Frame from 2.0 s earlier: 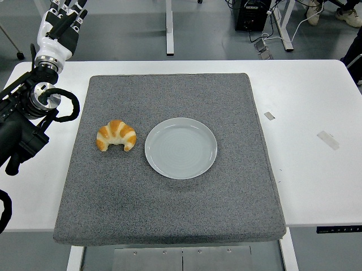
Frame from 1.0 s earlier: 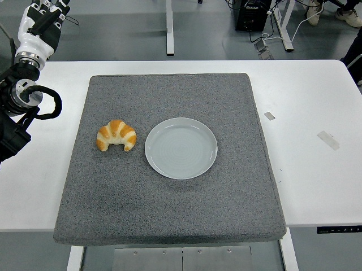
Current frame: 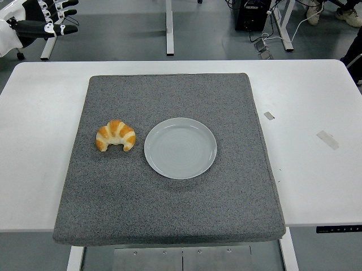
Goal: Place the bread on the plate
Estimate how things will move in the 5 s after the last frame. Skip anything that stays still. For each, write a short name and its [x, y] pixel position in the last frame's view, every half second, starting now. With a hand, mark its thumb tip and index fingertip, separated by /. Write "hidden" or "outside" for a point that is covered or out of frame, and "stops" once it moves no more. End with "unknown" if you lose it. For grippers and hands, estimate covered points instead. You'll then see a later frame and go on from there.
croissant: [117, 134] [117, 134] [117, 134] [117, 134] [117, 134] [117, 134] [113, 134] [108, 130] [109, 111] [107, 79] [121, 60]
left robot hand: [78, 29]/[65, 0] [84, 98]/[105, 50] [88, 128]/[119, 89] [98, 137]/[131, 102] [106, 143]/[138, 111] [110, 150]/[142, 120] [111, 151]/[137, 130] [112, 140]/[128, 130] [113, 121]/[130, 111] [111, 90]/[130, 79] [126, 72]/[146, 60]

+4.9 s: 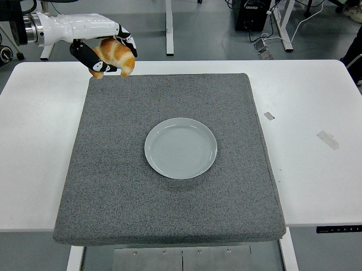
croissant: [112, 57] [155, 71] [185, 97] [182, 126] [177, 139] [176, 143] stops
left robot hand: [117, 69]/[136, 56] [159, 83]/[180, 72] [187, 107]/[209, 99] [184, 135]/[205, 129] [180, 147]/[200, 142] [178, 151]/[197, 146] [179, 153]/[197, 148] [179, 153]/[202, 144] [181, 150]/[211, 131] [184, 123]/[213, 85] [174, 68]/[177, 16]

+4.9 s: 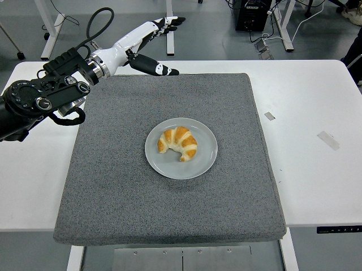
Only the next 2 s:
left robot hand: [179, 73]/[185, 19] [155, 49]/[146, 8] [131, 31]/[111, 5] [110, 22]/[90, 12] [100, 18]/[83, 16]

